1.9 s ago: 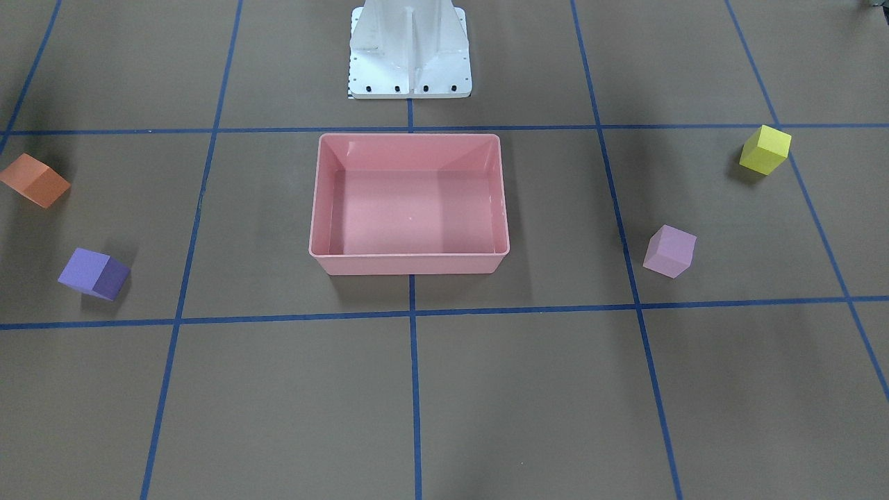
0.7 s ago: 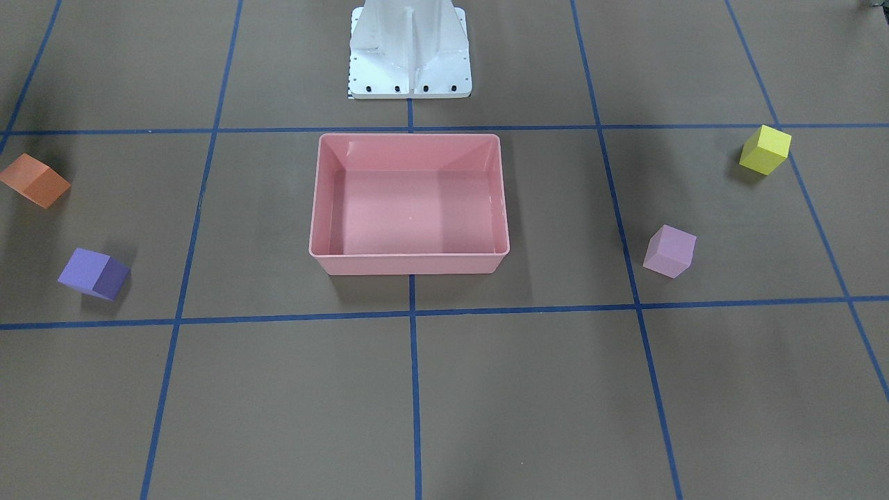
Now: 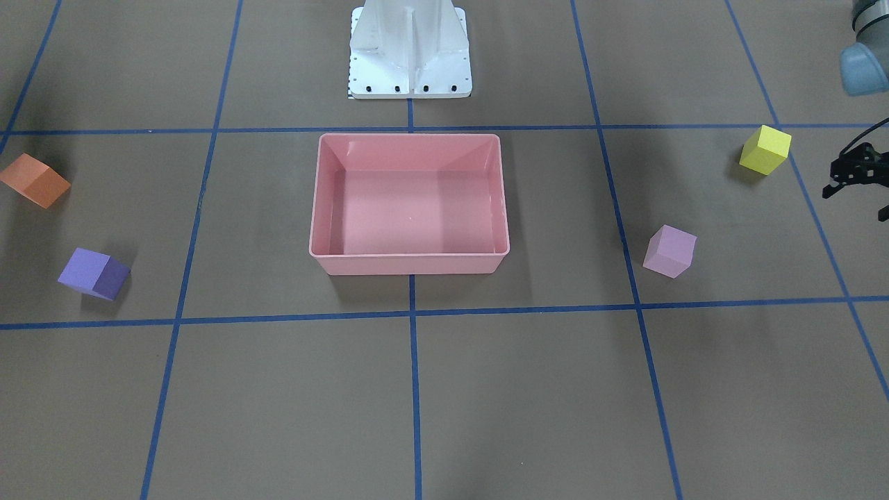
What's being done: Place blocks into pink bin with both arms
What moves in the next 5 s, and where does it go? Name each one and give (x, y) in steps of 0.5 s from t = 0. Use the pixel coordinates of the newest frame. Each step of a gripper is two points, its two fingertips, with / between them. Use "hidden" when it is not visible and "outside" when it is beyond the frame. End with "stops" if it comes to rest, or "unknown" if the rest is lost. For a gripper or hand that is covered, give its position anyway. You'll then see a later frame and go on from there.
yellow block: (765, 149) (765, 149) (765, 149) (765, 149) (765, 149) (746, 158) (725, 167) (704, 176) (586, 180) (509, 187) (454, 195)
robot's left gripper: (882, 216)/(829, 195) (841, 187)/(796, 166) (815, 158)/(775, 137) (811, 148)/(770, 131) (796, 148)/(756, 131) (781, 152)/(748, 137) (757, 164)/(734, 151) (718, 178)/(695, 165) (613, 188)/(588, 177) (479, 176)/(450, 168) (448, 182)/(405, 174)

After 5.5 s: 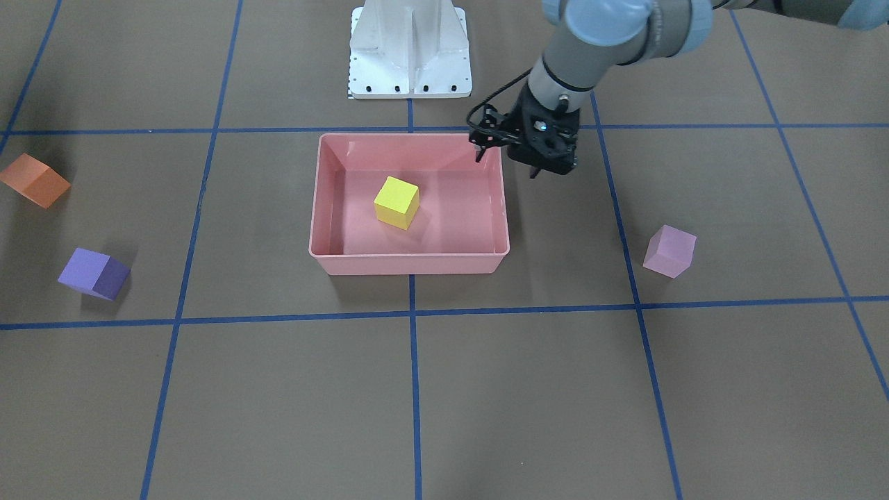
orange block: (35, 181) (35, 181) (35, 181) (35, 181) (35, 181) (35, 181) (76, 184) (122, 187) (174, 191) (253, 194) (331, 198)
robot's left gripper: (532, 178)/(483, 163) (685, 198)/(636, 174) (747, 209)/(697, 183) (749, 209)/(699, 183) (748, 209)/(698, 182) (747, 209)/(697, 182) (747, 208)/(697, 182) (747, 208)/(696, 183) (745, 212)/(695, 187) stops
robot's right gripper: outside outside (7, 180)/outside (15, 177)/outside (42, 187)/(6, 172) (49, 187)/(12, 173) (67, 190)/(42, 182) (108, 198)/(84, 189) (206, 194)/(175, 183) (324, 178)/(289, 167) (358, 181)/(308, 166)

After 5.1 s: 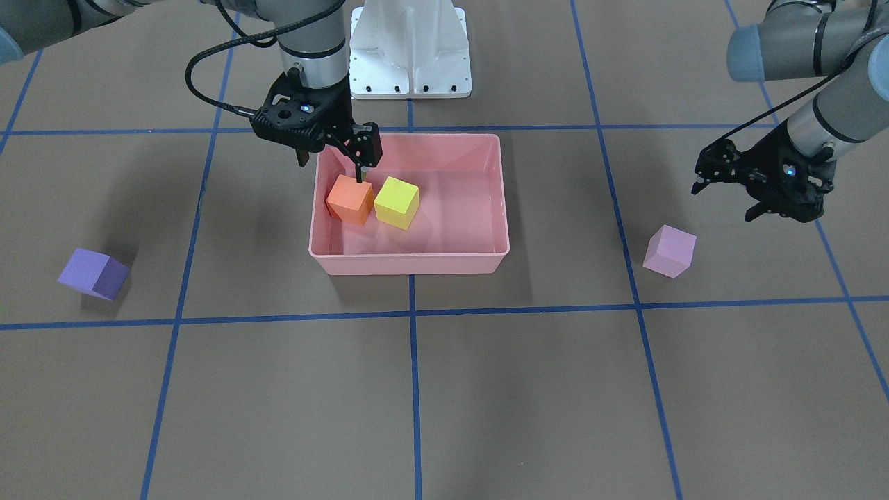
pink block: (670, 251) (670, 251) (669, 251) (668, 251) (665, 248) (658, 236) (659, 233) (661, 231) (629, 225) (555, 213) (480, 201)
robot's left gripper: (745, 217)/(696, 192) (749, 220)/(699, 199) (739, 247)/(689, 233) (697, 256)/(650, 241) (681, 256)/(635, 240) (682, 255)/(637, 238) (687, 250)/(642, 235) (686, 242)/(643, 232) (670, 229)/(641, 222) (601, 198)/(567, 193) (498, 183)/(460, 179)
robot's right gripper: (358, 181)/(305, 166) (303, 207)/(243, 197) (228, 229)/(162, 226) (187, 236)/(119, 237) (176, 236)/(107, 239) (175, 236)/(106, 238) (176, 236)/(107, 238) (176, 236)/(107, 238) (176, 235)/(107, 237) (144, 234)/(73, 238) (88, 237)/(15, 244)

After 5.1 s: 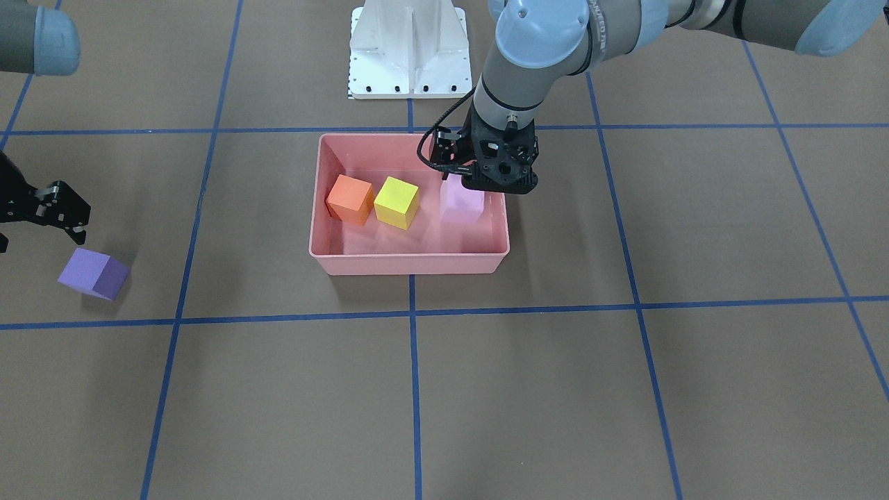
pink block: (463, 199) (434, 208) stops
purple block: (94, 274) (94, 274) (94, 274) (94, 274) (94, 274) (123, 276) (165, 280) (262, 240) (327, 215) (337, 221) (346, 226)
robot's left gripper: (493, 184)/(448, 180) (554, 200)/(499, 191) (746, 240)/(689, 217) (790, 245)/(733, 220) (791, 244)/(734, 218) (790, 244)/(733, 219) (788, 244)/(731, 219) (785, 245)/(729, 220) (784, 247)/(728, 222) (783, 252)/(727, 227) (791, 245)/(735, 224)
robot's right gripper: (80, 240)/(9, 247) (56, 248)/outside (70, 258)/(11, 255) (106, 267)/(52, 259) (113, 273)/(61, 266) (120, 274)/(81, 269) (180, 280)/(147, 277) (283, 238)/(249, 230) (364, 205)/(332, 197) (362, 210)/(312, 198) (269, 247)/(211, 239)

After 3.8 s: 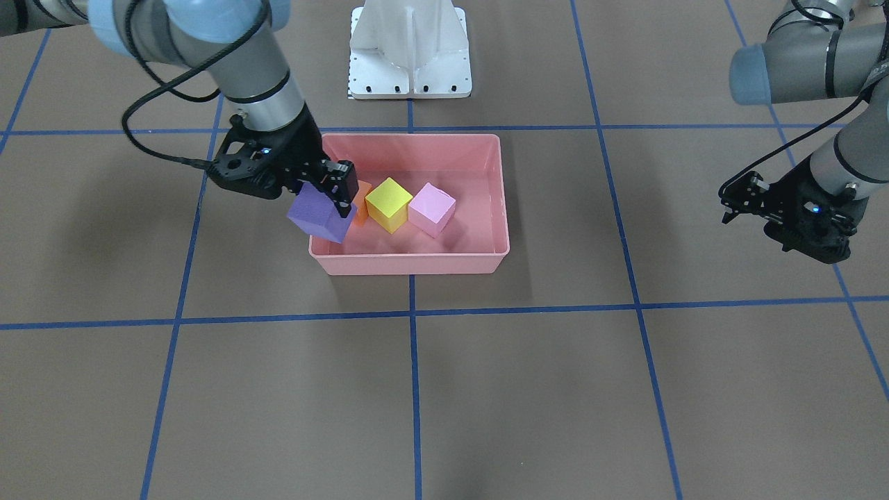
purple block: (322, 212) (332, 218) (342, 224) (349, 228) stops
robot's left gripper: (784, 246)/(728, 220) (783, 251)/(727, 225) (783, 251)/(727, 227) (818, 238)/(761, 221) outside/(841, 223) outside outside outside stops
robot's right gripper: (342, 215)/(309, 207) (370, 205)/(325, 193) (323, 229)/(269, 219) (186, 261)/(123, 257) (16, 267)/outside outside outside stops

